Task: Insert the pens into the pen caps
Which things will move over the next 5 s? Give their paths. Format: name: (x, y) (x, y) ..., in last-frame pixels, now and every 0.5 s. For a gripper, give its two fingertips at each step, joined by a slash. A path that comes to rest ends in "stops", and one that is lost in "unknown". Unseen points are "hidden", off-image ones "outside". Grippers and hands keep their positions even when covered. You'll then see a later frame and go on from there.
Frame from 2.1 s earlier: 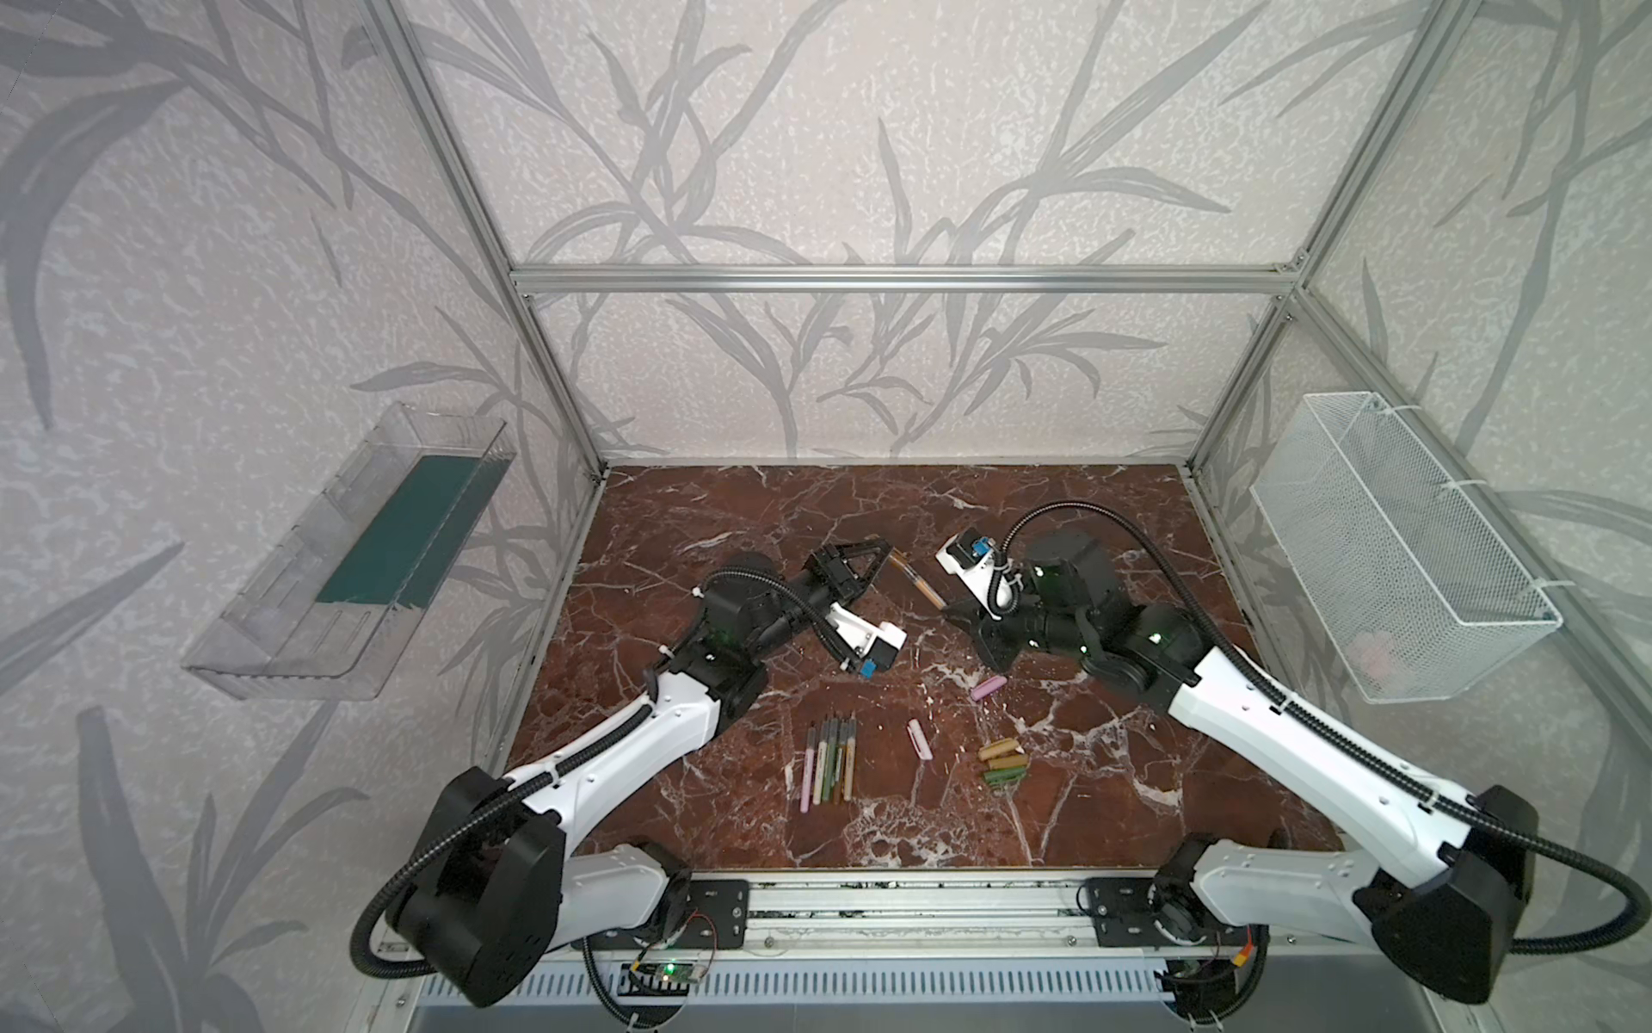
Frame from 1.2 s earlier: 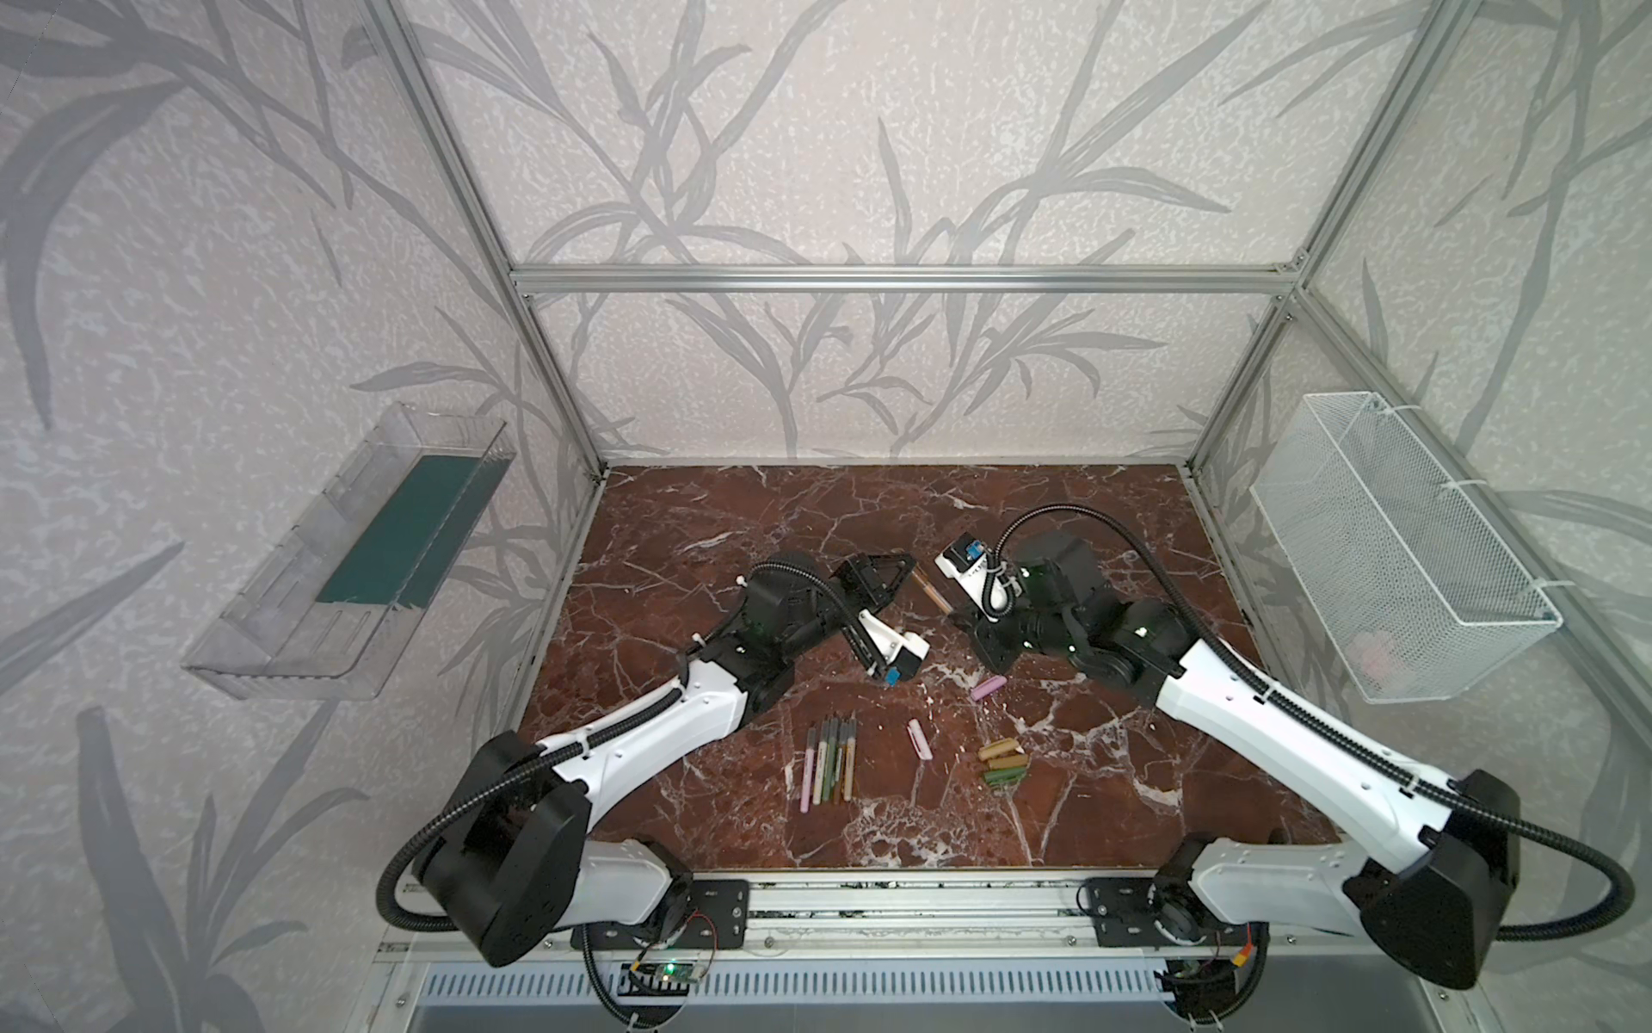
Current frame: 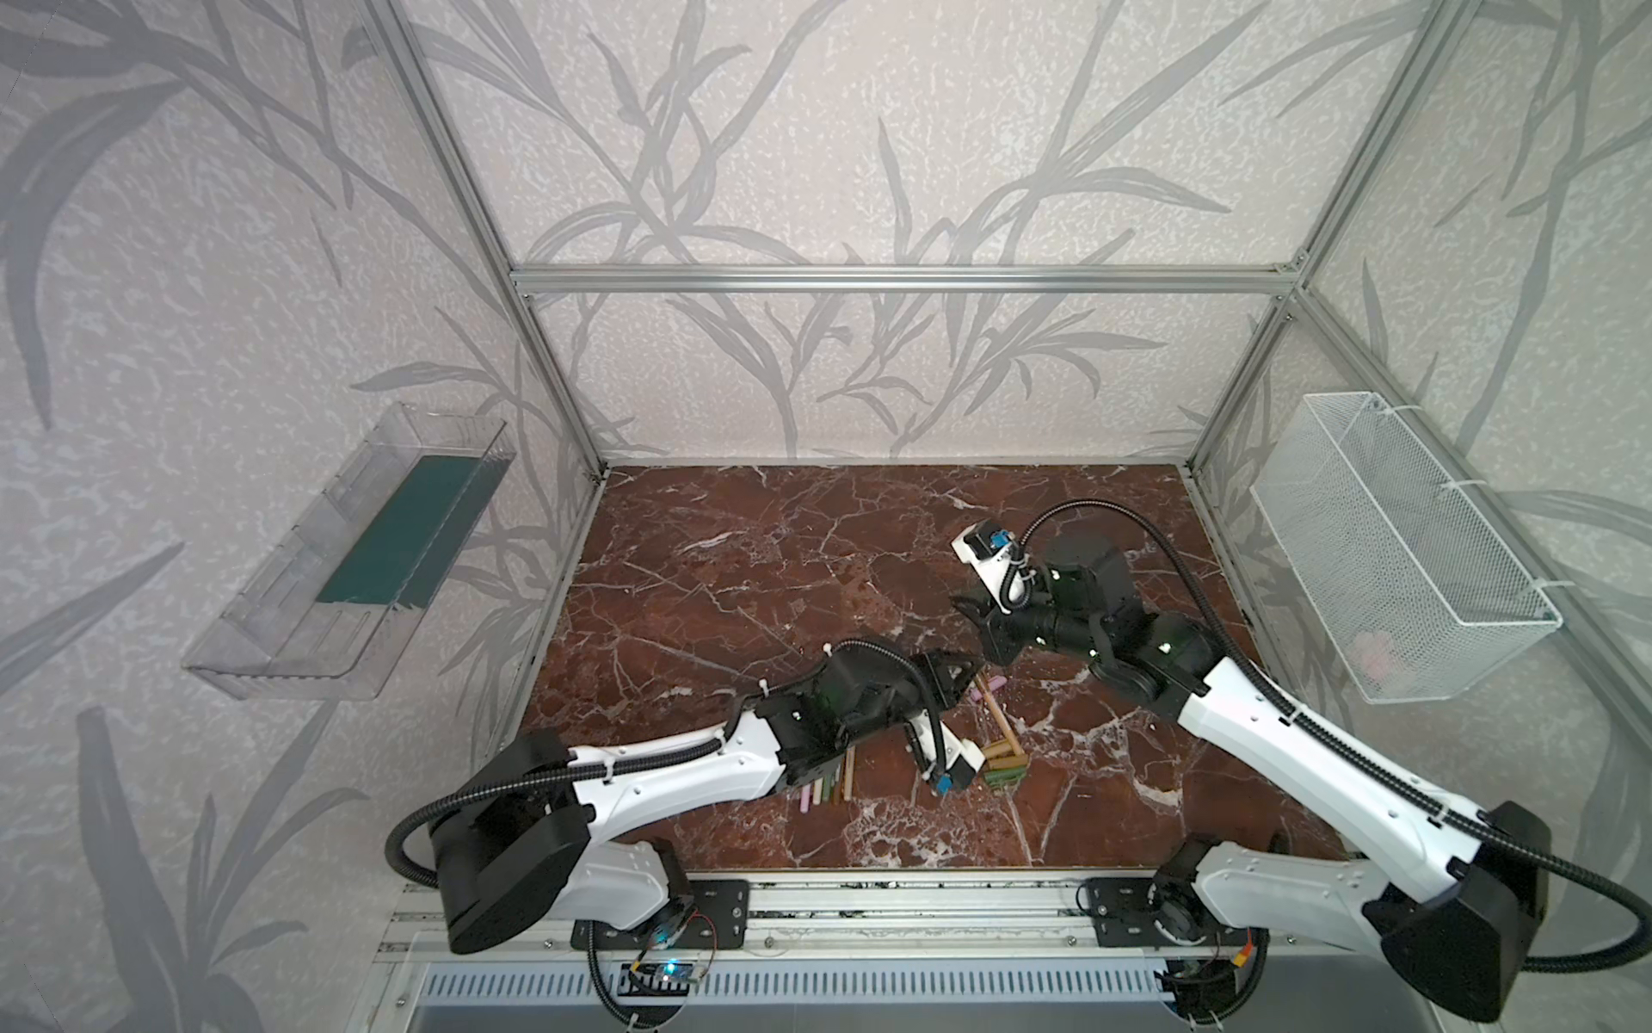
brown capped pen: (996, 713) (950, 659) hidden hidden (790, 594) stops
left gripper: (978, 666)/(971, 679) (932, 622)/(924, 635) (851, 601)/(851, 611) (782, 609)/(790, 617) (776, 607)/(788, 617) (772, 584)/(787, 601) (760, 607)/(770, 644) (746, 643)/(749, 702) (777, 682)/(769, 728) (790, 710)/(780, 754) (782, 707)/(771, 752)
right gripper: (953, 599)/(983, 648) (960, 599)/(991, 646) (981, 602)/(996, 647) (976, 607)/(983, 648) (971, 609)/(981, 650) (964, 628)/(981, 669) (940, 692)/(959, 734) (911, 767)/(932, 808) (901, 752)/(924, 785) (892, 732)/(913, 765) (877, 742)/(901, 774)

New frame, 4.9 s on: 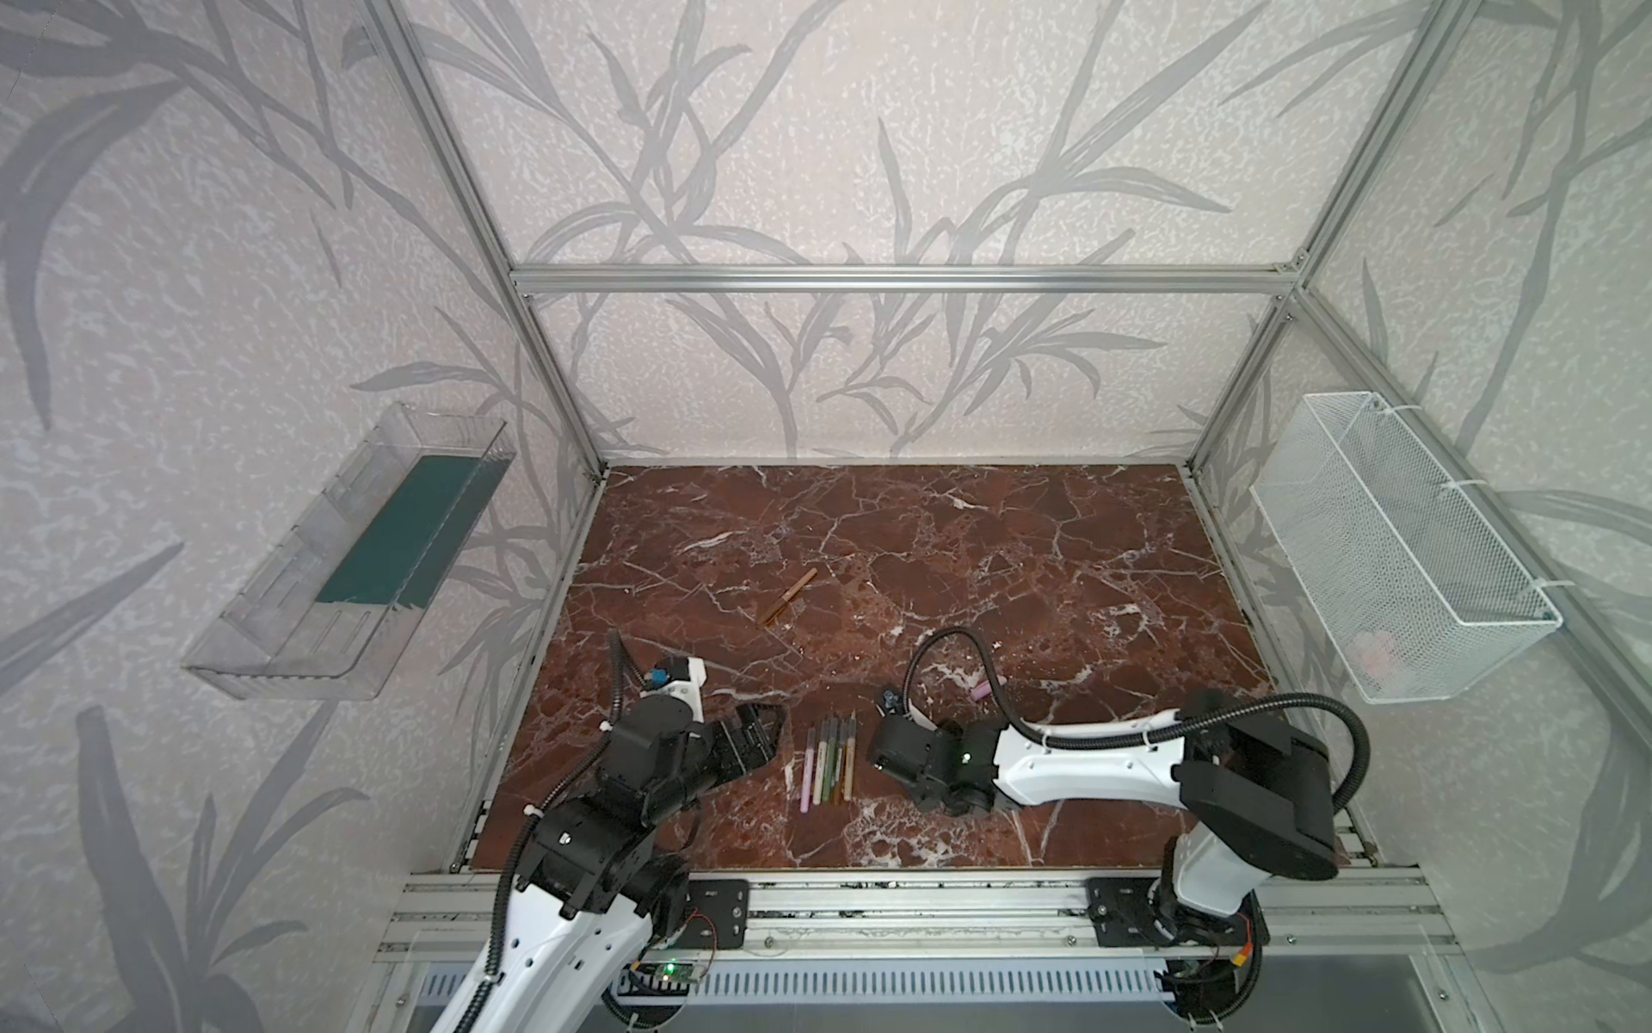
left gripper: (782, 708)/(772, 752) (780, 705)/(769, 752) (772, 699)/(767, 744) (764, 692)/(764, 736) (745, 693)/(750, 739) (740, 695)/(746, 741) (738, 695)/(743, 741) (741, 695)/(746, 742) (758, 698)/(758, 744) (777, 700)/(769, 746) (800, 757)/(790, 793)
right gripper: (875, 749)/(901, 780) (883, 715)/(903, 749) (866, 713)/(887, 745) (849, 710)/(870, 741) (813, 708)/(836, 739) (813, 710)/(836, 741) (814, 708)/(837, 739) (831, 707)/(854, 739) (851, 695)/(874, 728) (857, 695)/(880, 728) (896, 692)/(911, 733)

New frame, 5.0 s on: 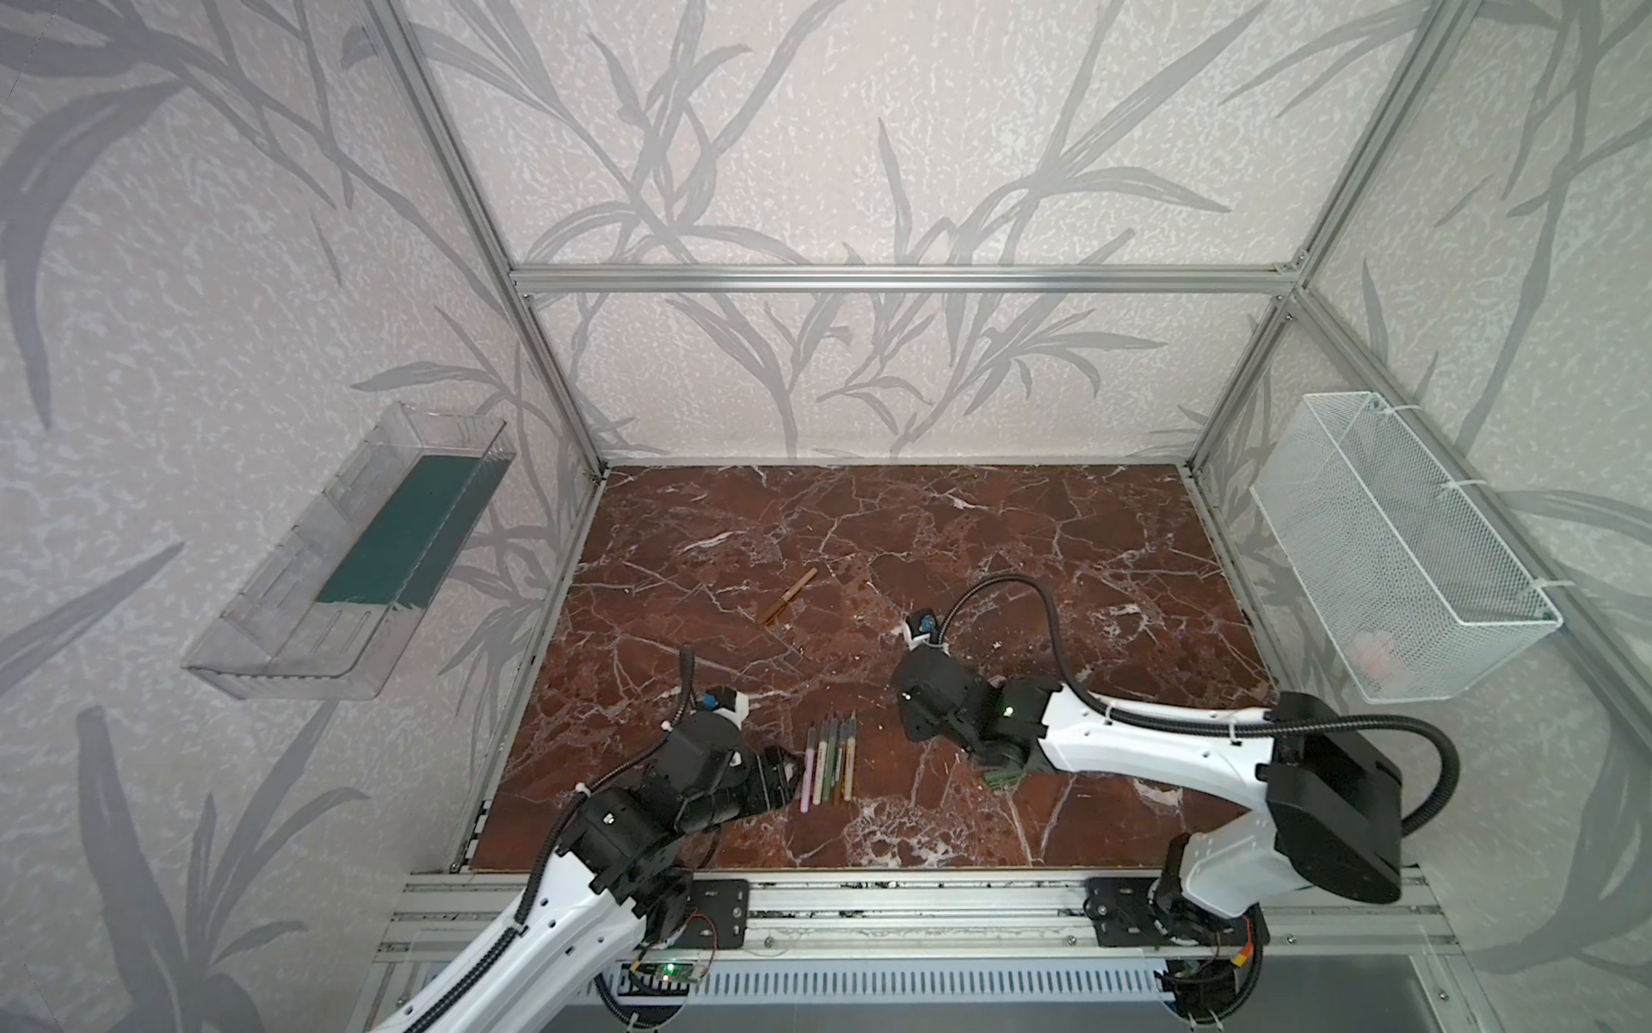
right gripper: (896, 692)/(911, 733) (921, 705)/(934, 744) (914, 770)/(940, 814) (908, 812)/(943, 855) (903, 839)/(945, 878) (901, 788)/(934, 819) (903, 775)/(934, 803) (913, 778)/(936, 812) (899, 781)/(920, 807) (884, 783)/(903, 801) (885, 788)/(901, 798)

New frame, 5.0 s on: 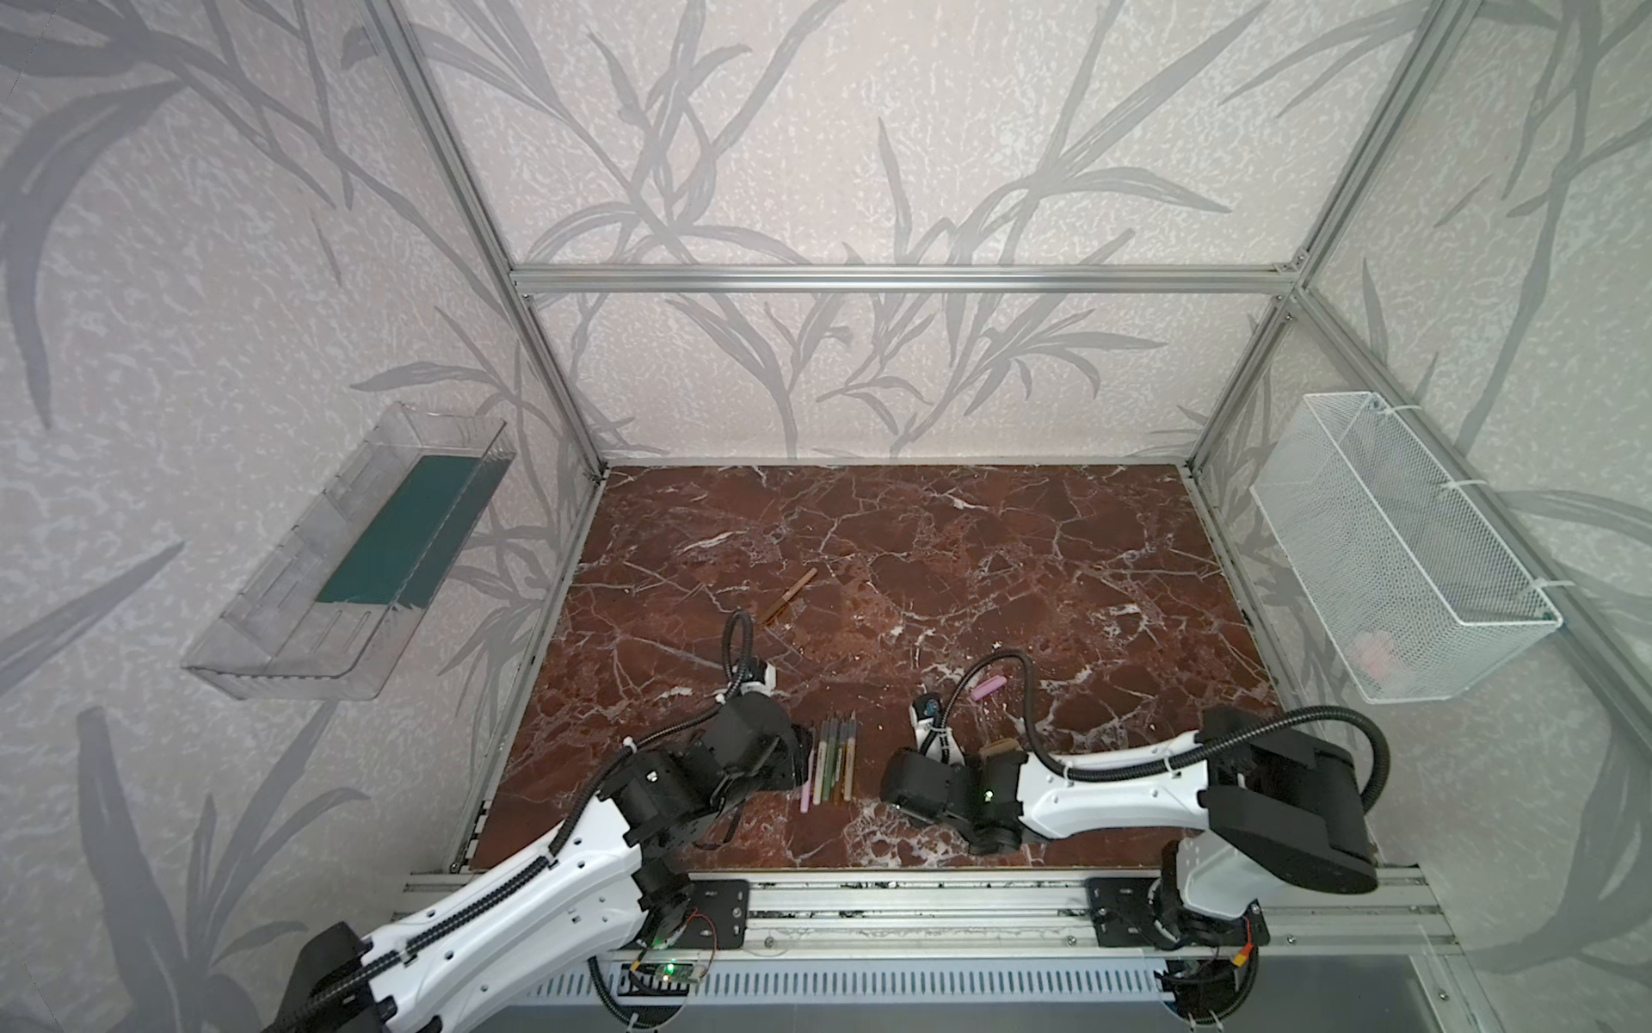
pink pen: (808, 770) (808, 770) (808, 770) (808, 770) (808, 770) hidden (849, 731) (885, 752) (880, 746) stops
light pink pen cap: hidden (934, 731) (927, 728) (927, 730) (927, 731) (928, 722) (927, 695) (898, 656) stops
left gripper: (810, 733)/(805, 777) (798, 770)/(785, 801) (816, 770)/(795, 782) (814, 771)/(799, 777) (813, 772)/(803, 772) (830, 752)/(819, 759) (854, 733)/(847, 749) (891, 749)/(880, 762) (885, 744)/(875, 757) stops
right gripper: (885, 788)/(901, 798) (929, 741)/(942, 739) (921, 739)/(934, 736) (921, 740)/(934, 737) (921, 741)/(934, 739) (923, 730)/(936, 728) (919, 700)/(932, 695) (893, 661)/(903, 653) stops

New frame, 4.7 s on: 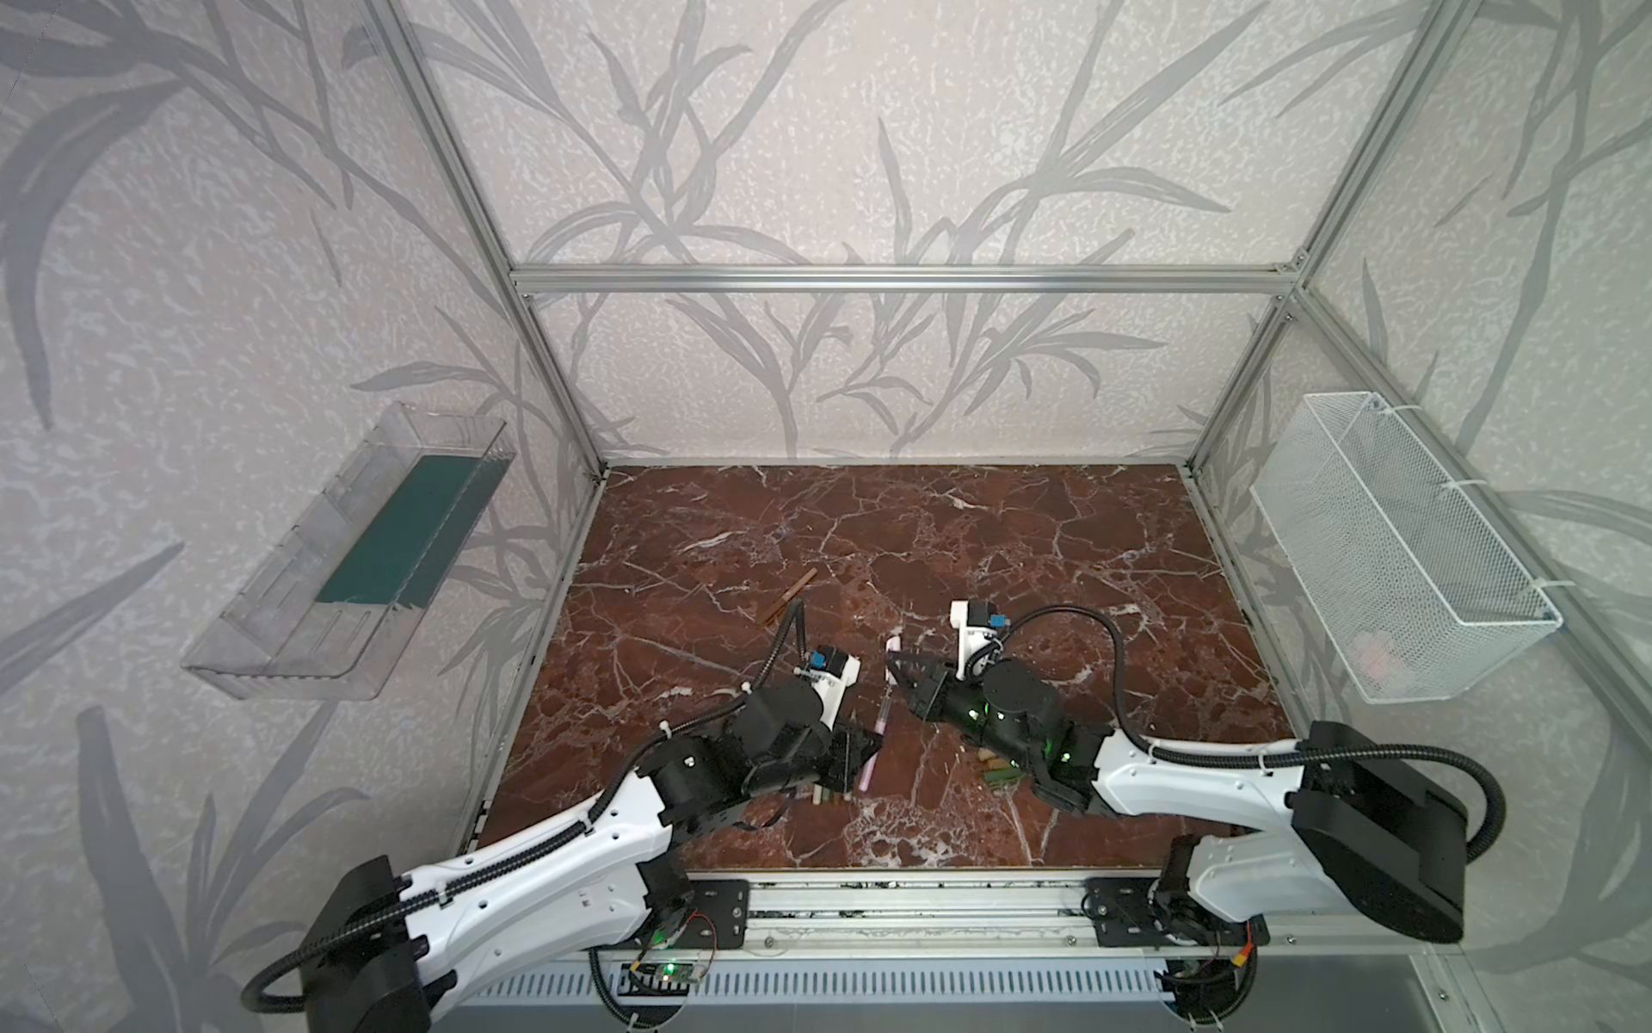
pink pen: (875, 741) (875, 740) (874, 738) (871, 734) (869, 726) (868, 715) (867, 709) (861, 710) stops
light pink pen cap: (893, 659) (888, 657) (885, 655) (884, 653) (881, 652) (878, 649) (875, 643) (870, 643) (866, 645) (860, 646) (855, 658)
left gripper: (883, 739)/(872, 752) (883, 737)/(872, 750) (882, 735)/(871, 748) (879, 731)/(869, 744) (877, 724)/(866, 737) (875, 715)/(865, 728) (872, 709)/(863, 722) (868, 709)/(859, 722) stops
right gripper: (888, 664)/(898, 656) (883, 662)/(893, 654) (880, 660)/(891, 652) (879, 659)/(890, 651) (875, 658)/(886, 650) (872, 654)/(883, 646) (868, 648)/(880, 640) (864, 648)/(875, 640) (861, 650)/(871, 642) (855, 651)/(865, 644) (850, 665)/(860, 658)

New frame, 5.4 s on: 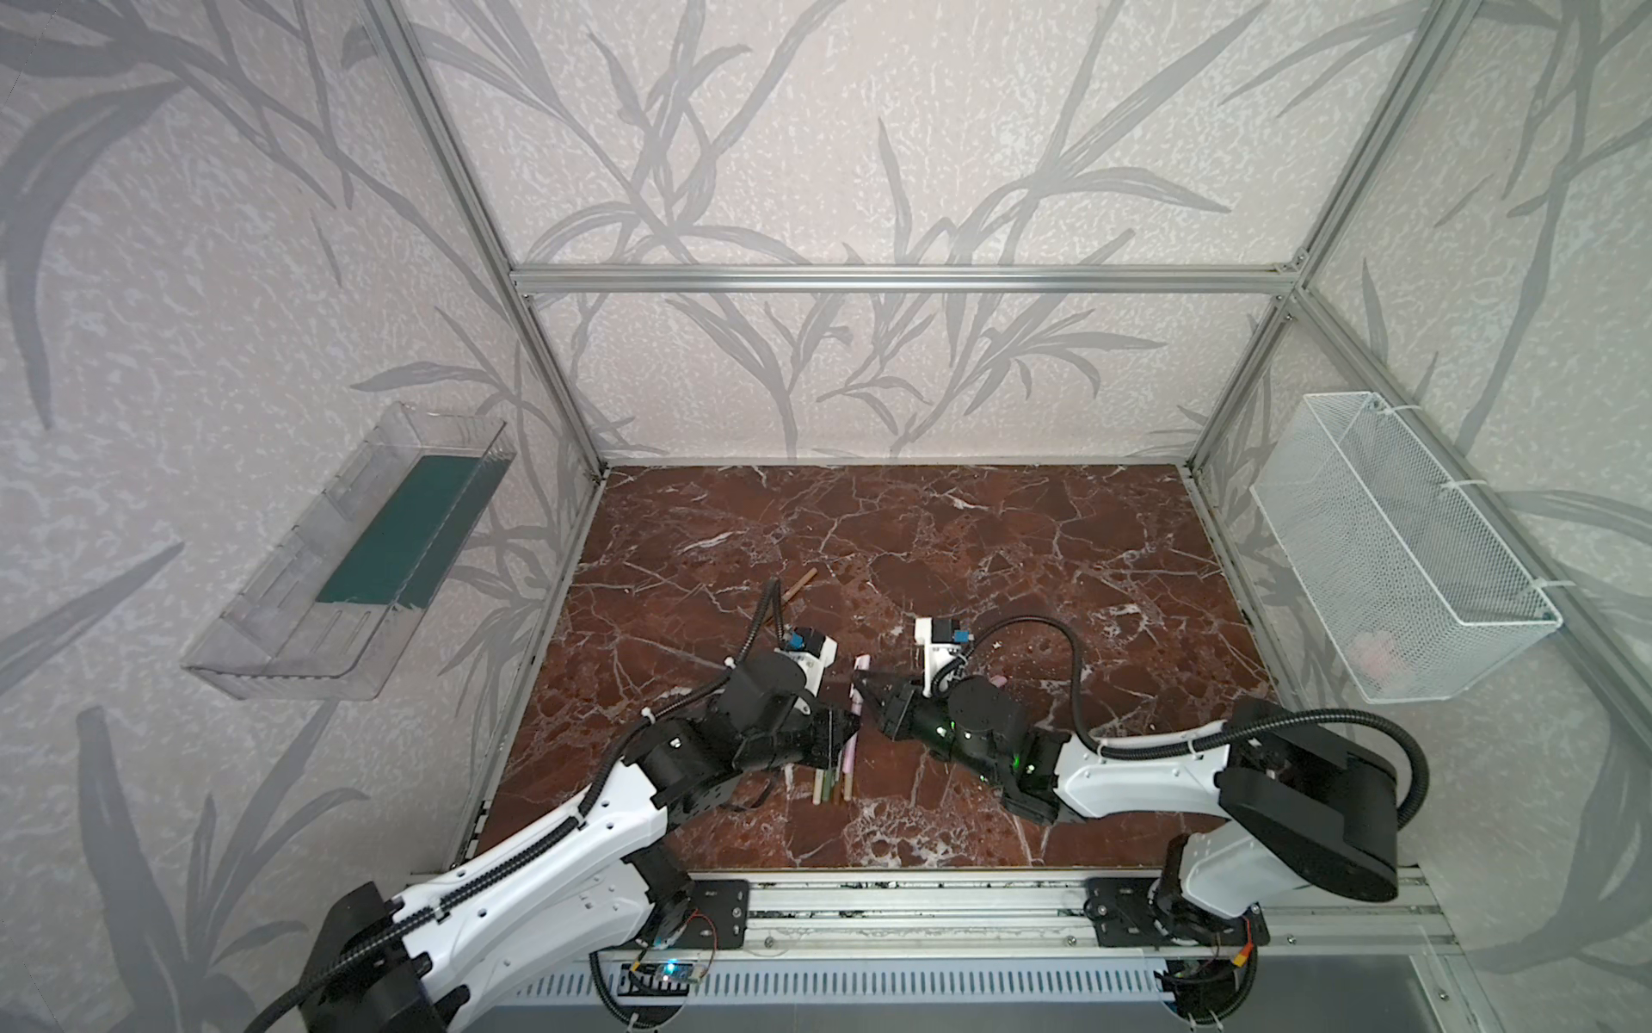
pink pen: (852, 723) (849, 733) (847, 721) (845, 711) (867, 706) (877, 674) (849, 663) (820, 662) (814, 647) (817, 639) (816, 630)
light pink pen cap: (860, 677) (854, 690) (854, 676) (855, 665) (875, 658) (890, 629) (883, 612) hidden hidden hidden (821, 602)
left gripper: (860, 721)/(849, 733) (854, 733)/(844, 746) (853, 707)/(843, 729) (852, 678)/(841, 710) (854, 647)/(836, 692) (838, 653)/(826, 698) (810, 665)/(806, 709) (804, 669)/(801, 713) (808, 668)/(804, 712) (816, 697)/(804, 730) (826, 759)/(803, 770)
right gripper: (854, 684)/(865, 677) (849, 700)/(860, 692) (849, 684)/(860, 676) (849, 670)/(860, 662) (866, 665)/(879, 657) (879, 636)/(892, 628) (851, 628)/(864, 622) (816, 626)/(829, 621) (802, 610)/(823, 605) (841, 611)/(864, 622) (929, 625)/(934, 669)

